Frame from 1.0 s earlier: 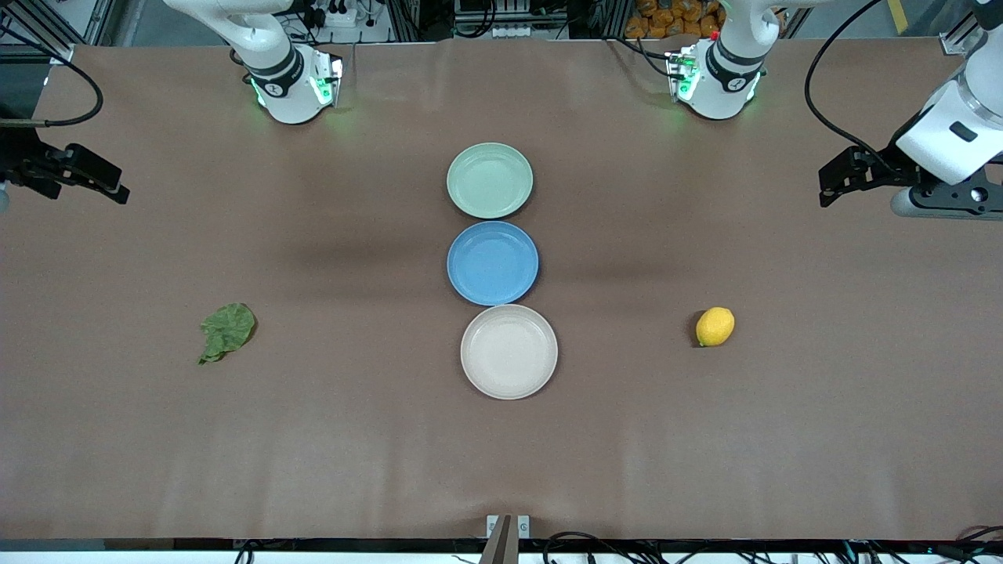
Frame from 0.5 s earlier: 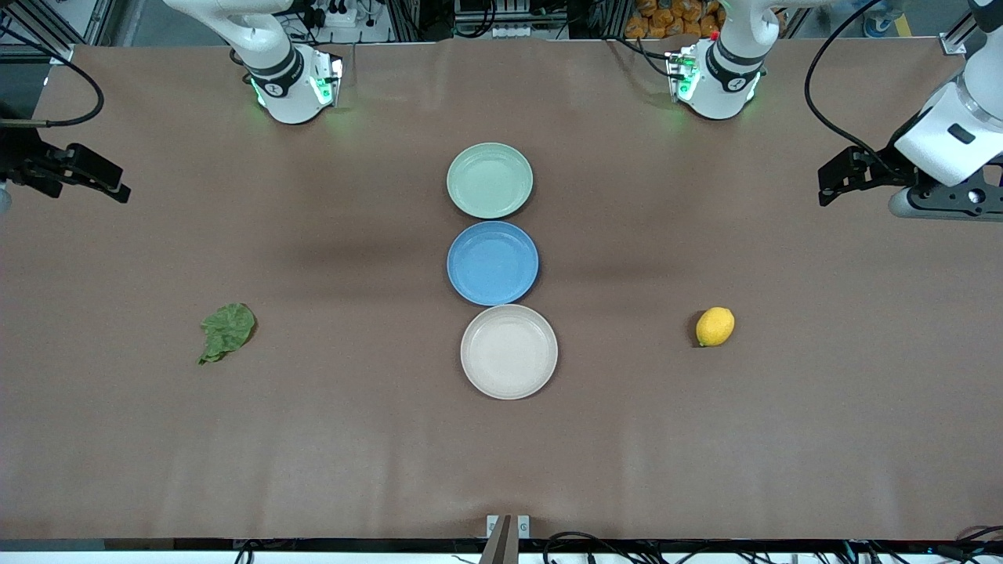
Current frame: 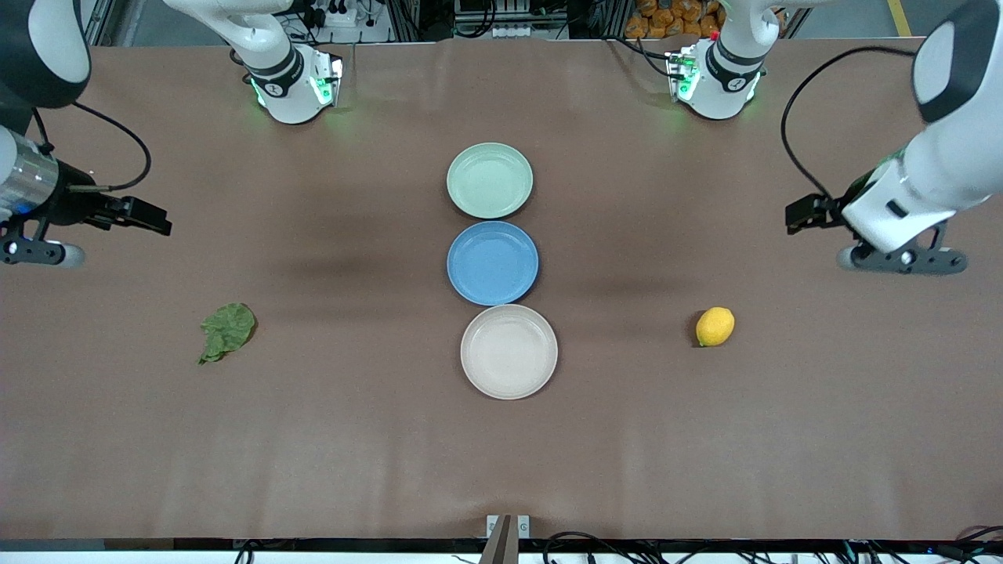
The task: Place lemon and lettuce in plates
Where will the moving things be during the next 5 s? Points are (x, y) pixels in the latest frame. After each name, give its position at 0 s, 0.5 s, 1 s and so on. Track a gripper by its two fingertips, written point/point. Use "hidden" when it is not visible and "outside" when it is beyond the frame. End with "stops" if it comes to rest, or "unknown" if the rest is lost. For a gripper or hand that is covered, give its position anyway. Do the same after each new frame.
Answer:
green lettuce leaf: (227, 331) (227, 331) (227, 331) (227, 331) (227, 331) (232, 327) (259, 294) (379, 245) (468, 188) (485, 176) (489, 173)
yellow lemon: (715, 326) (715, 326) (715, 326) (715, 326) (713, 329) (711, 331) (710, 335) (705, 350) (673, 349) (588, 333) (546, 339)
robot's left gripper: (791, 229)/(851, 232) (760, 284)/(813, 288) (735, 300)/(784, 306) (709, 312)/(752, 326) (699, 316)/(741, 329) (695, 319)/(728, 328) (695, 324)/(725, 332) (695, 338)/(726, 342) (660, 340)/(692, 339) (570, 324)/(600, 316) (524, 337)/(552, 327)
robot's right gripper: (112, 224)/(167, 229) (135, 256)/(186, 261) (187, 303)/(230, 309) (201, 328)/(240, 335) (209, 336)/(243, 342) (234, 337)/(240, 338) (260, 302)/(261, 302) (381, 256)/(382, 256) (466, 194)/(467, 194) (486, 169)/(494, 173) (473, 145)/(511, 159)

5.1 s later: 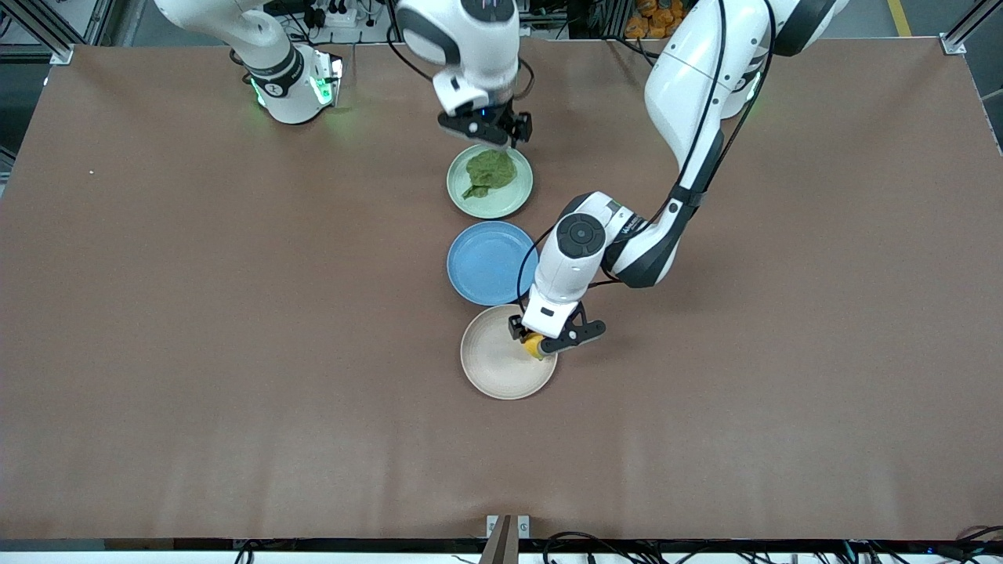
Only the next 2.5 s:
robot's left gripper: (521, 339)/(548, 329) (539, 361)/(579, 347) (646, 379)/(690, 367) (746, 342)/(796, 335) (784, 286)/(839, 283) (813, 254)/(875, 254)
robot's right gripper: (471, 128)/(513, 142) (426, 94)/(477, 108) (297, 124)/(356, 135) (141, 185)/(198, 199) (69, 222)/(124, 232) (62, 226)/(120, 232)

